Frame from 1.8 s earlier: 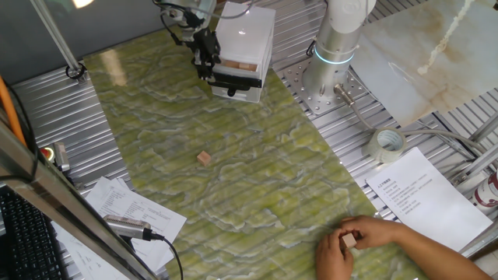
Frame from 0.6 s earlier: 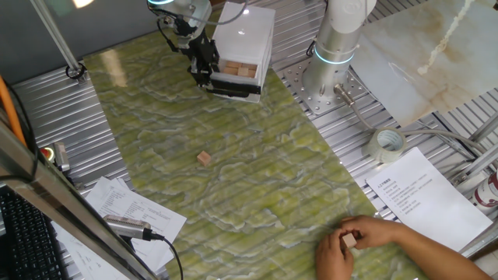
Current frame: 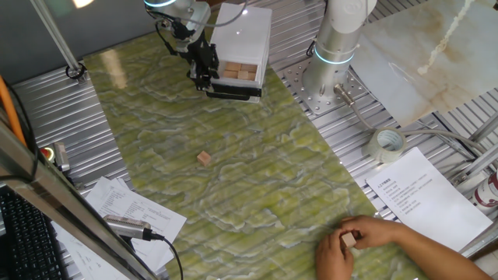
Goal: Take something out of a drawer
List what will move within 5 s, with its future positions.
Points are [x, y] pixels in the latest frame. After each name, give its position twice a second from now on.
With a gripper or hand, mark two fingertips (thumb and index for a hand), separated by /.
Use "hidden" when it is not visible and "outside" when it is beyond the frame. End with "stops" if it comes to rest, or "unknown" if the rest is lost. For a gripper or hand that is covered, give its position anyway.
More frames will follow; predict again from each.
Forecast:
gripper: [214, 76]/[210, 87] [214, 71]/[208, 82] [215, 68]/[206, 78] [216, 64]/[204, 71] [215, 62]/[208, 64] [212, 61]/[212, 61] [215, 61]/[215, 61] [224, 59]/[217, 59] [225, 58]/[218, 58] [223, 59]/[217, 59] [237, 64]/[224, 64]

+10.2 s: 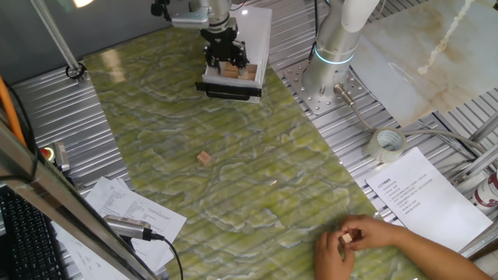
wooden cube: [346, 238] [347, 236] [348, 228] [347, 231] [347, 236] [347, 237] [348, 237] [347, 238] [347, 239] stops
hand on the right: [349, 246]/[342, 230] [352, 246]/[341, 228] [353, 236]/[343, 222] [354, 236]/[341, 226] [352, 243]/[338, 231] [352, 245]/[338, 231] stops
gripper: [239, 69]/[220, 68] [239, 70]/[220, 68] [241, 73]/[222, 72] [241, 71]/[222, 71] [241, 72]/[222, 71] [247, 79]/[227, 78] [244, 73]/[224, 73] [241, 70]/[222, 70] [245, 75]/[226, 73] [252, 86]/[233, 83] [255, 85]/[235, 82]

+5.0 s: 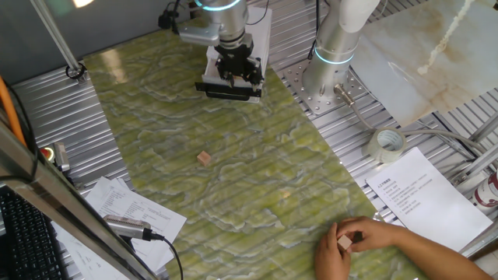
white plastic drawer cabinet: [240, 52] [240, 52] [240, 52] [240, 52] [240, 52] [237, 53] [230, 56] [220, 60] [210, 64] stops
drawer with black handle: [233, 75] [233, 75] [233, 75] [233, 75] [233, 75] [231, 77] [227, 82] [220, 86] [213, 90] stops
hand on the left: [345, 251]/[335, 223] [343, 252]/[334, 224] [342, 253]/[333, 224] [348, 250]/[340, 224] [347, 247]/[346, 230] [347, 246]/[347, 227] [346, 245]/[345, 225] [347, 247]/[345, 227] [348, 249]/[345, 229] [347, 246]/[342, 227] [347, 247]/[336, 225]
hand on the right: [350, 247]/[338, 233] [349, 247]/[338, 232] [347, 247]/[338, 231] [341, 228]/[331, 212] [301, 135]/[296, 119] [267, 87]/[268, 66] [275, 111]/[272, 86] [306, 162]/[296, 142] [336, 213]/[320, 198] [347, 226]/[338, 220] [349, 240]/[338, 229]
gripper: [253, 85]/[233, 82] [256, 89]/[236, 86] [257, 88]/[237, 85] [257, 89]/[236, 86] [257, 88]/[237, 86] [257, 88]/[237, 86] [257, 88]/[236, 86] [253, 88]/[240, 87] [250, 84]/[235, 84] [246, 74]/[226, 75] [245, 75]/[224, 75]

